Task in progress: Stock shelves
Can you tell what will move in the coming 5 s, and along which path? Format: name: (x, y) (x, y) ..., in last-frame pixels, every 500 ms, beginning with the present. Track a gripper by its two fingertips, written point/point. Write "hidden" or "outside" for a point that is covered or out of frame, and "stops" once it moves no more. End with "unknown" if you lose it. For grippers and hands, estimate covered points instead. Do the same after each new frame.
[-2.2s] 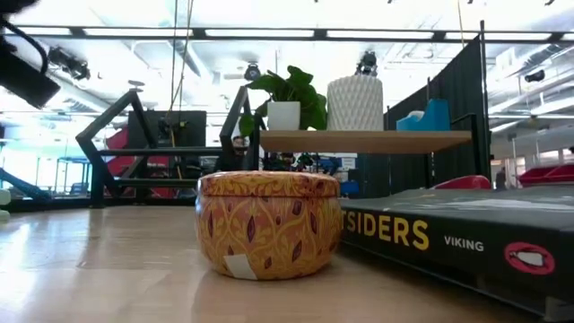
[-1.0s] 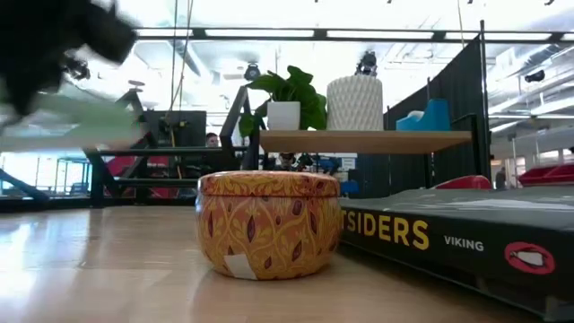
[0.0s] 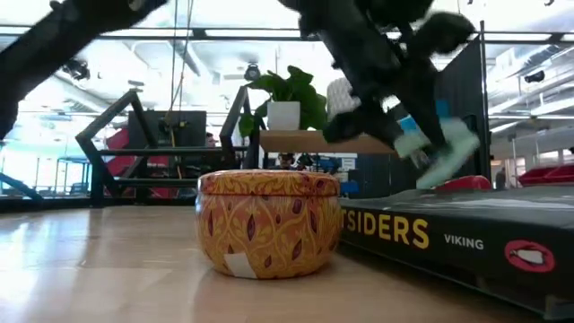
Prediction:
mint green stapler: (441, 153) (487, 171) (516, 186) hidden hidden hidden hidden hidden hidden (562, 188) (562, 185)
left gripper: (420, 163)/(446, 151) (459, 157)/(493, 139) (486, 143)/(521, 108) (473, 157)/(503, 141) (478, 186)/(514, 180) (484, 197)/(526, 192) (457, 196)/(490, 197) (484, 199)/(518, 195) (492, 199)/(526, 193) (481, 202)/(518, 194) (480, 203)/(515, 193)

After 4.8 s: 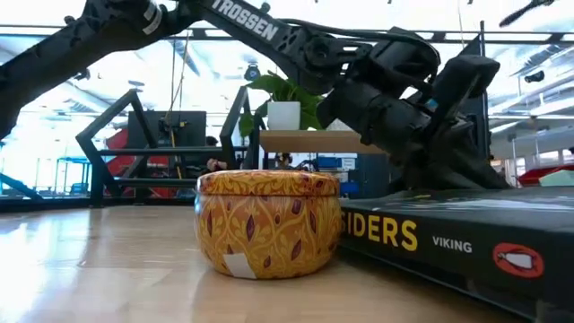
mint green stapler: (563, 185) (561, 185) hidden hidden (520, 189) (521, 187) (513, 187) (489, 187) hidden (500, 182) hidden
black hardcover book: (478, 235) (478, 235) (478, 235) (478, 235) (479, 236) (479, 236) (479, 236) (488, 236) stops
left gripper: (480, 203)/(516, 194) (480, 203)/(515, 193) (474, 201)/(520, 188) (464, 200)/(511, 187) (448, 201)/(482, 193) (448, 200)/(476, 196) (453, 198)/(480, 196) (439, 201)/(475, 194) (410, 203)/(446, 195) (425, 201)/(457, 193) (445, 201)/(475, 195)
right gripper: outside outside outside outside outside (543, 187)/(558, 190) (524, 183)/(541, 188) (497, 180)/(514, 186) (493, 181)/(509, 186) (531, 179)/(545, 185) (545, 184)/(559, 188)

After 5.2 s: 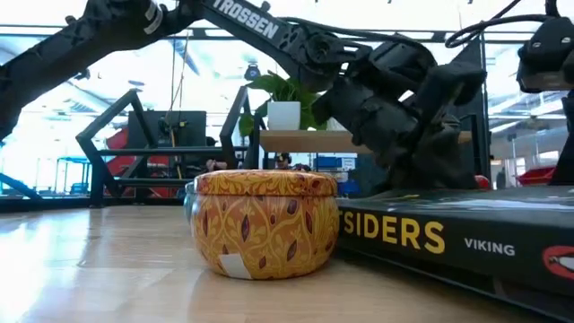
left gripper: (453, 201)/(482, 196) (497, 180)/(515, 179) (487, 196)/(505, 196) (481, 196)/(499, 195) (485, 183)/(505, 180) (488, 175)/(510, 172) (486, 191)/(510, 187) (489, 200)/(515, 195) (496, 199)/(524, 193) (486, 201)/(513, 195) (459, 201)/(484, 197)
right gripper: (547, 187)/(561, 190) outside outside outside outside outside outside (558, 185)/(571, 190) outside outside (502, 141)/(517, 153)

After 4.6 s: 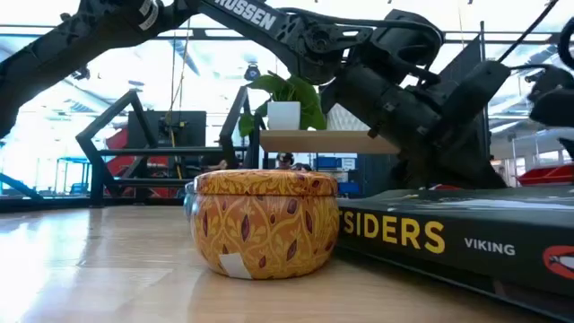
mint green stapler: hidden (543, 188) (543, 188) (543, 188) (543, 188) (517, 185) (491, 182) (465, 179) (456, 188) (446, 197) (439, 201)
left gripper: (484, 201)/(511, 196) (453, 201)/(477, 197) (405, 169)/(418, 169) (346, 112)/(355, 111) (301, 104)/(311, 102) (302, 104)/(312, 102) (303, 104)/(312, 102) (303, 104)/(313, 102) (303, 104)/(313, 102) (303, 103)/(313, 101) (300, 90)/(309, 88)
right gripper: outside (502, 141)/(517, 153) outside outside outside outside outside (459, 188)/(489, 179) (453, 191)/(479, 187) (445, 192)/(466, 191) (434, 193)/(453, 192)

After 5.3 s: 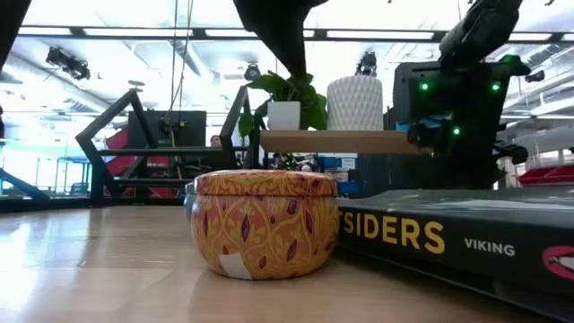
mint green stapler: hidden (439, 201) (437, 192) (439, 173) (443, 165) (446, 170) (439, 202) (439, 202) (439, 202) (448, 195) (469, 177)
left gripper: (296, 79)/(305, 77) (295, 79)/(304, 77) (298, 70)/(306, 67) (377, 80)/(387, 78) (448, 119)/(459, 116) (446, 146)/(457, 143) (414, 156)/(426, 153) (357, 201)/(370, 199) (360, 202)/(374, 200) (375, 189)/(389, 187) (408, 155)/(420, 152)
right gripper: (432, 203)/(453, 203) (431, 203)/(452, 203) (448, 197)/(464, 197) (462, 178)/(474, 185) (446, 173)/(470, 179) (440, 180)/(468, 177) (473, 136)/(493, 175) (470, 151)/(481, 160) (463, 179)/(477, 184) (470, 191)/(487, 197) (496, 180)/(516, 190)

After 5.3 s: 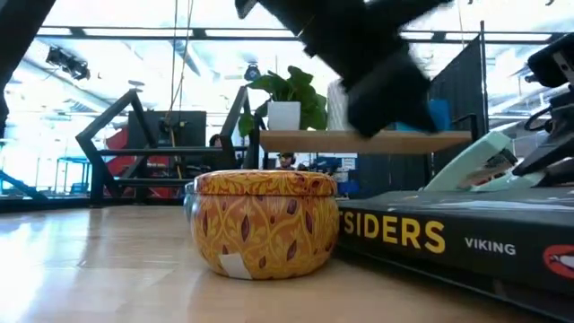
mint green stapler: (482, 167) (490, 166) (499, 164) (505, 166) (508, 173) (511, 179) (462, 189) (463, 189) (465, 189) (462, 190) (457, 190)
black hardcover book: (491, 236) (491, 236) (491, 236) (491, 236) (491, 236) (491, 236) (491, 236) (483, 234) (477, 232) stops
left gripper: (427, 135)/(439, 131) (443, 150)/(454, 147) (459, 166)/(470, 162) (471, 175)/(481, 170) (477, 172)/(487, 166) (483, 170)/(493, 162) (441, 188)/(454, 184) (426, 184)/(439, 181) (399, 164)/(410, 161) (352, 149)/(362, 146) (335, 147)/(343, 144)
right gripper: (512, 173)/(533, 187) (509, 162)/(530, 184) (507, 150)/(528, 180) (510, 150)/(531, 180) (524, 167)/(543, 184) (538, 183)/(554, 188) (503, 193)/(520, 196) (495, 195)/(517, 196) (486, 175)/(504, 179) (477, 169)/(492, 175) (461, 191)/(480, 196)

